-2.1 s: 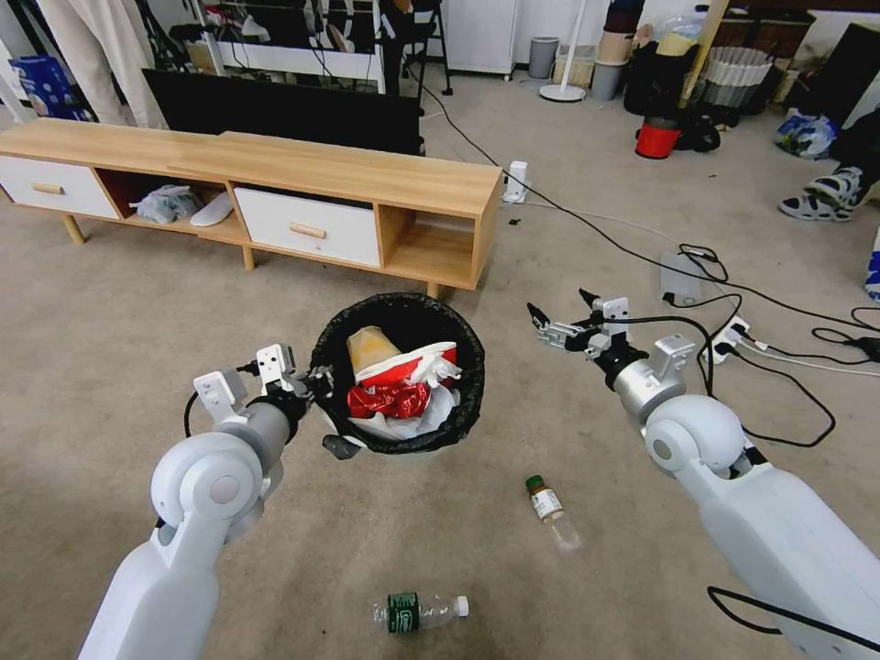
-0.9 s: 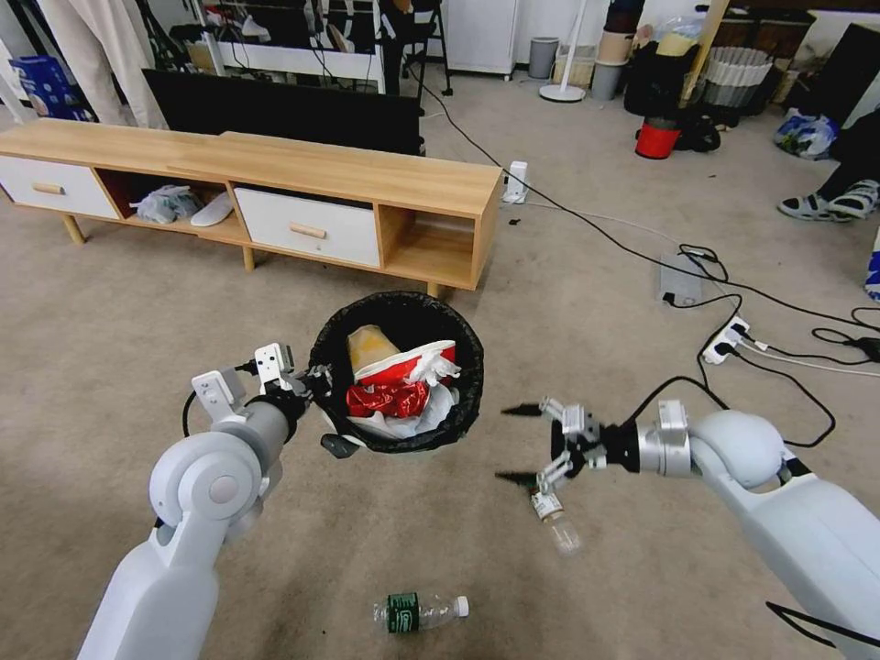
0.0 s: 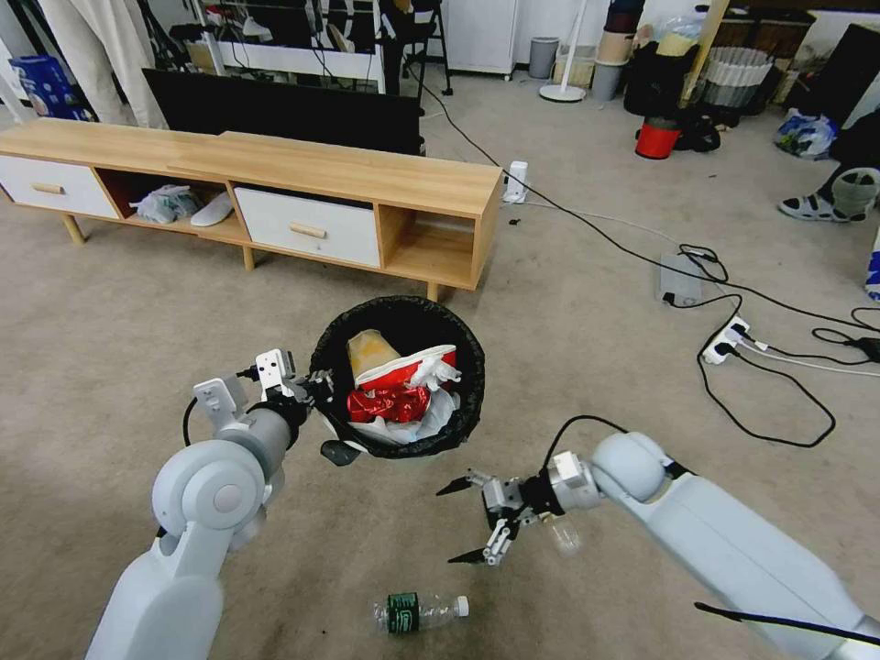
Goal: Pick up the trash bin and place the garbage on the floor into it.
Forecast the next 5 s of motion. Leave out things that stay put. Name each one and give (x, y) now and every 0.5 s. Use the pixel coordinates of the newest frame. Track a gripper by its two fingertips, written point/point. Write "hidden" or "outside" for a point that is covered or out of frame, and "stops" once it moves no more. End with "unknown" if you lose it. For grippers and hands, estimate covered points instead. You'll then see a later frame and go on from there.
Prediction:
robot's right gripper: (441, 494)/(453, 560) (429, 529)/(444, 594) (441, 558)/(456, 623) (440, 578)/(457, 641) (439, 571)/(453, 632) (441, 569)/(454, 628) (429, 567)/(439, 625) (424, 573)/(433, 630) (431, 580)/(439, 637) (429, 592)/(434, 628) (431, 602)/(433, 617)

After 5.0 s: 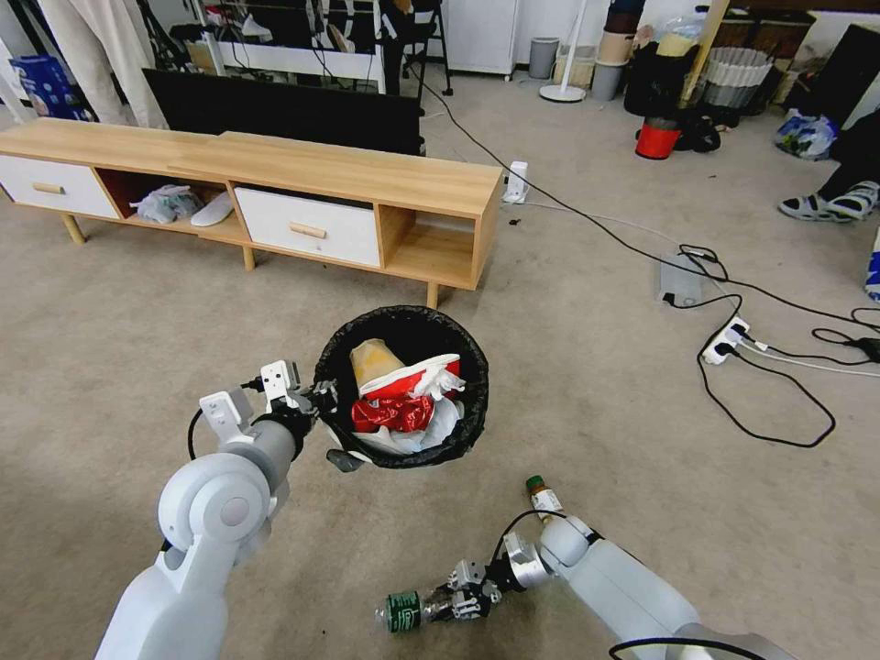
trash bin with black liner: (401, 388) (400, 386) (400, 384) (400, 388) (409, 400) (418, 412) (428, 424) (445, 436) (462, 439) (472, 440) (471, 439)
clear water bottle with green label: (419, 609) (439, 577) (520, 499) (567, 411) (553, 389) (540, 366) (527, 344) (496, 355) (485, 377) (478, 393) (474, 408)
robot's left gripper: (335, 377)/(337, 376) (334, 375)/(335, 375) (334, 373)/(335, 372) (334, 376)/(335, 375) (332, 384)/(334, 384) (344, 391)/(346, 391) (362, 403)/(364, 402) (380, 412)/(382, 412) (403, 417)/(405, 416) stops
robot's right gripper: (431, 602)/(433, 617) (449, 572)/(450, 586) (531, 491)/(530, 504) (571, 406)/(568, 418) (588, 350)/(583, 363) (574, 325)/(569, 342) (536, 343)/(533, 361) (505, 354)/(503, 373) (492, 373)/(491, 391) (487, 393)/(486, 411) (485, 392)/(484, 419)

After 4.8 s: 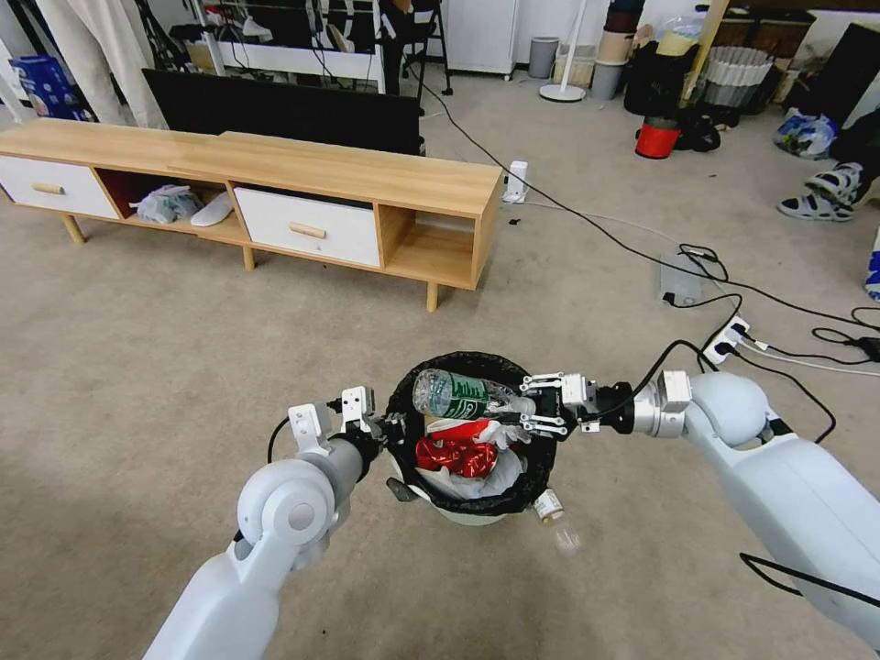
trash bin with black liner: (472, 439) (470, 439) (461, 436) (451, 433) (441, 428) (431, 420) stops
clear water bottle with green label: (477, 397) (469, 424) (459, 421) (449, 418) (439, 414) (430, 407) stops
robot's left gripper: (405, 412)/(406, 412) (404, 412)/(406, 411) (400, 411)/(401, 410) (391, 410)/(392, 410) (373, 404)/(375, 403) (364, 399)/(366, 399) stops
robot's right gripper: (486, 395)/(486, 413) (485, 379)/(482, 426) (486, 363)/(482, 430) (498, 331)/(490, 401) (551, 294)/(533, 363) (587, 325)/(551, 362) (577, 416)/(538, 438) (564, 474)/(526, 491) (558, 489)/(521, 504) (546, 493)/(514, 507) (540, 490)/(524, 498)

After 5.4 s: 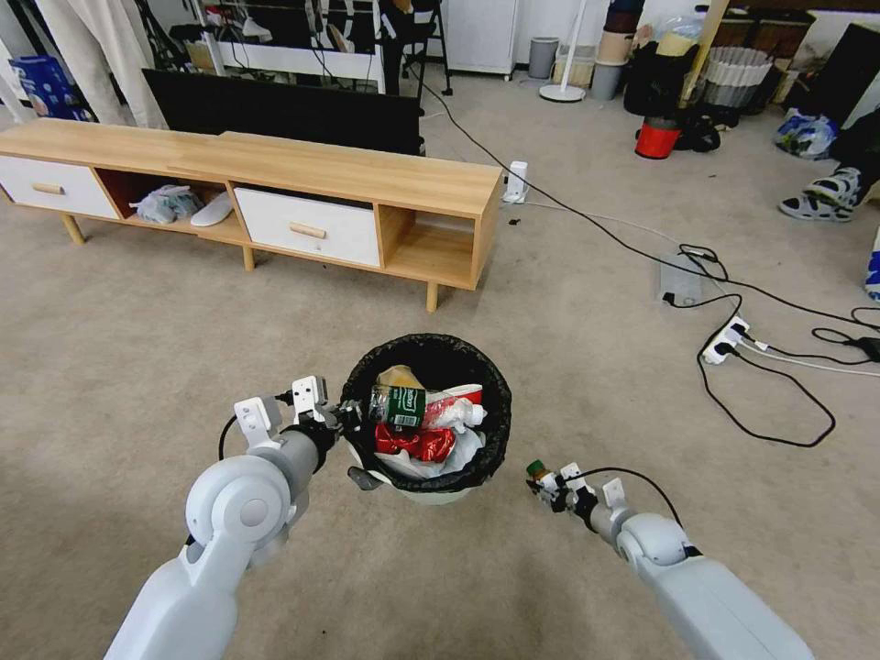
trash bin with black liner: (426, 418) (428, 419) (430, 425) (441, 433) (457, 441) (491, 446) (507, 440) (503, 439) stops
clear water bottle with green label: (425, 408) (428, 410) (430, 414) (440, 422) (455, 429) (487, 433) (504, 428) (498, 428) (493, 429) stops
bottle with green cap and white label: (557, 496) (582, 451) (619, 364) (589, 325) (559, 295) (531, 311) (513, 338) (508, 350) (502, 362) (498, 373) (479, 389)
robot's left gripper: (361, 399)/(363, 398) (363, 401)/(364, 400) (365, 404)/(367, 403) (373, 408)/(374, 408) (395, 420)/(397, 420) (426, 419)/(427, 419) (442, 409)/(443, 409) (436, 408)/(437, 408) stops
robot's right gripper: (547, 469)/(531, 478) (572, 420)/(555, 427) (607, 334)/(588, 340) (592, 268)/(572, 281) (537, 247)/(520, 270) (508, 270)/(493, 295) (490, 303)/(476, 327) (485, 316)/(472, 338) (484, 324)/(471, 346) (473, 339)/(461, 361) (480, 333)/(461, 367)

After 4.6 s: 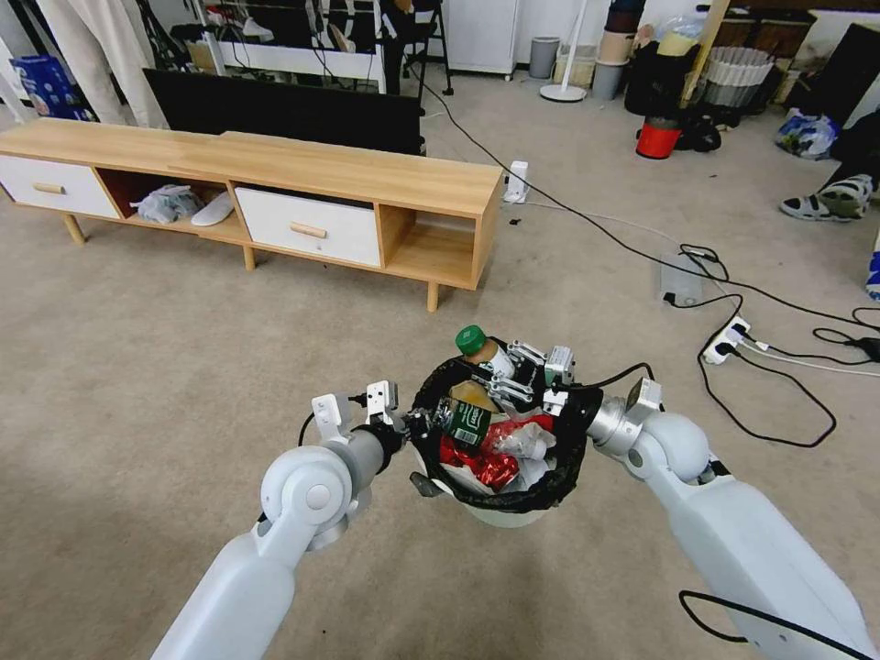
trash bin with black liner: (498, 439) (498, 439) (496, 437) (488, 435) (472, 420) (458, 398) (453, 389) (451, 386) (449, 383) stops
clear water bottle with green label: (491, 430) (490, 434) (491, 440) (482, 438) (467, 423) (451, 404) (447, 397) (445, 394) stops
bottle with green cap and white label: (498, 374) (474, 393) (484, 403) (477, 400) (461, 387) (447, 368) (442, 358) (441, 356) (438, 353) stops
robot's left gripper: (433, 409)/(434, 408) (432, 410)/(433, 410) (430, 409)/(432, 409) (423, 410)/(424, 410) (406, 396)/(407, 395) (390, 377)/(391, 376) (385, 370)/(386, 370) (384, 369)/(385, 369) (380, 367)/(381, 366) stops
robot's right gripper: (473, 339)/(461, 361) (482, 331)/(461, 369) (490, 325)/(463, 375) (512, 278)/(481, 332) (616, 238)/(568, 286) (709, 301)/(647, 324) (730, 346)/(665, 355) (729, 361)/(662, 363) (720, 367)/(655, 368) stops

